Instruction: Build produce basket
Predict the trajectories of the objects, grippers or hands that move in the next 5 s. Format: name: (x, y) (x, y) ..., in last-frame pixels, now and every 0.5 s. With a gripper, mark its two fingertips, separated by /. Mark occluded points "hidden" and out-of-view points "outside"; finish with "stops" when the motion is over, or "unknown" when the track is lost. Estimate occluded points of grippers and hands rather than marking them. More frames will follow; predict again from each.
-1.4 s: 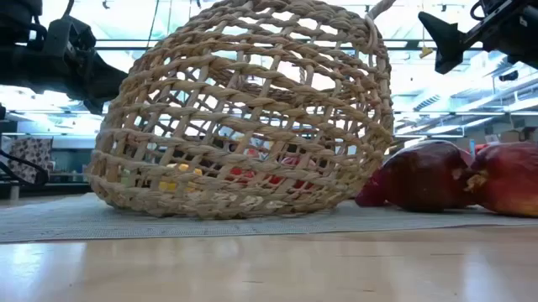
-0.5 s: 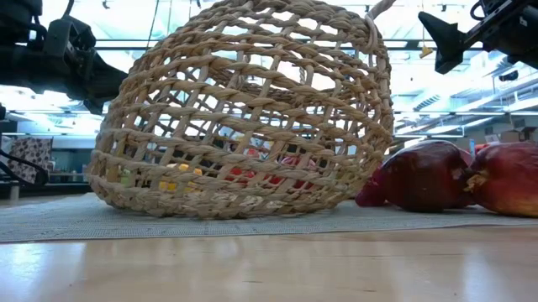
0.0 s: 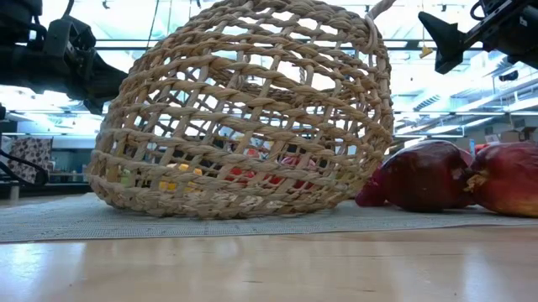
robot's right gripper: outside/(417, 17) outside/(417, 18) outside/(417, 17) outside/(417, 17) outside/(417, 17) outside/(415, 17) outside outside/(421, 10) (397, 46)/(406, 67) (391, 98)/(404, 115) (398, 105)/(411, 133)

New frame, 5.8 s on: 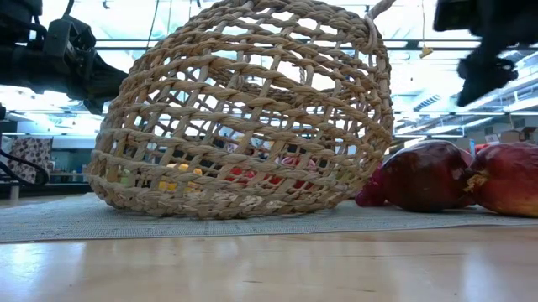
red-yellow pomegranate: (518, 180) (518, 180) (521, 179) (523, 179) (526, 179) (526, 179) (526, 179) (530, 163) hidden hidden hidden
robot's right gripper: (480, 69)/(464, 107) (522, 116)/(485, 134) outside/(496, 118) outside/(520, 69) outside/(524, 88) outside/(512, 138) (533, 175)/(496, 181) outside/(507, 183) outside/(520, 31) outside outside

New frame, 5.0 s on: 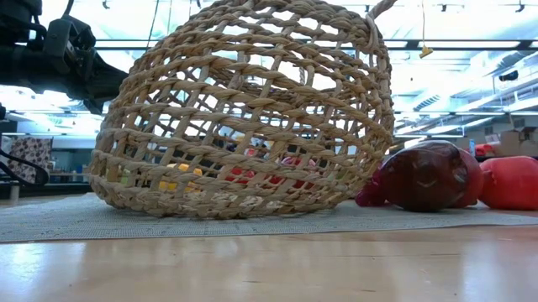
robot's right gripper: outside outside outside outside outside outside/(329, 13) outside/(325, 12) outside/(325, 14) outside outside outside

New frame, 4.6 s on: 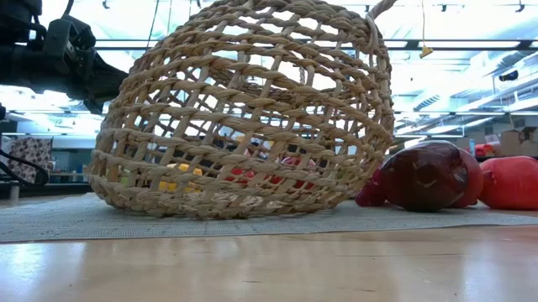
red-yellow pomegranate: hidden hidden (329, 0) (332, 0) (337, 0) (338, 0) (341, 1) (342, 3) (331, 3) (320, 2) (321, 0)
robot's right gripper: outside outside outside outside outside/(316, 9) outside/(316, 12) outside/(318, 16) outside/(325, 28) outside/(316, 32) outside/(298, 1) outside/(305, 4)

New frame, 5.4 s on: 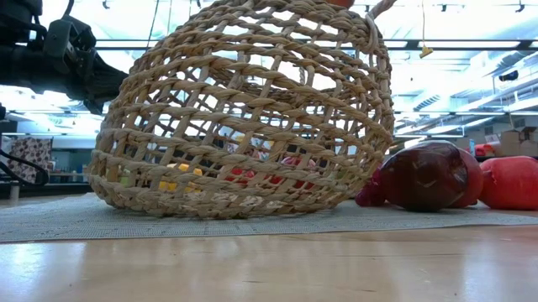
red-yellow pomegranate: (327, 0) (315, 0) (314, 0) (291, 13) (289, 16) (266, 74) (250, 115) (254, 136) (271, 167) (296, 172) (301, 173)
robot's right gripper: outside/(309, 6) outside outside (278, 12)/(277, 45) (279, 14)/(276, 47) (251, 59)/(251, 87) (236, 99)/(234, 120) (243, 114)/(242, 132) (254, 122)/(253, 141) (265, 55)/(264, 83) outside/(316, 18)

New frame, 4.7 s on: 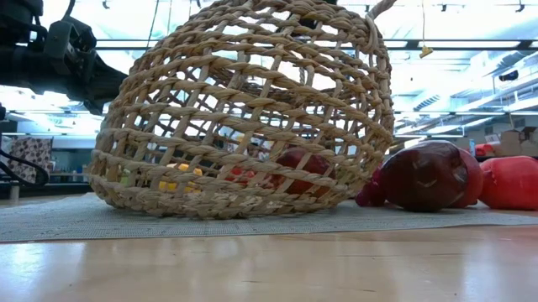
robot's right gripper: (279, 4)/(276, 35) (326, 18)/(328, 39) (334, 83)/(346, 98) (318, 113)/(328, 128) (299, 133)/(308, 145) (274, 137)/(281, 150) (264, 132)/(270, 143) (261, 149)/(269, 155) (261, 142)/(268, 149) (259, 169)/(271, 172) (262, 175)/(275, 174)

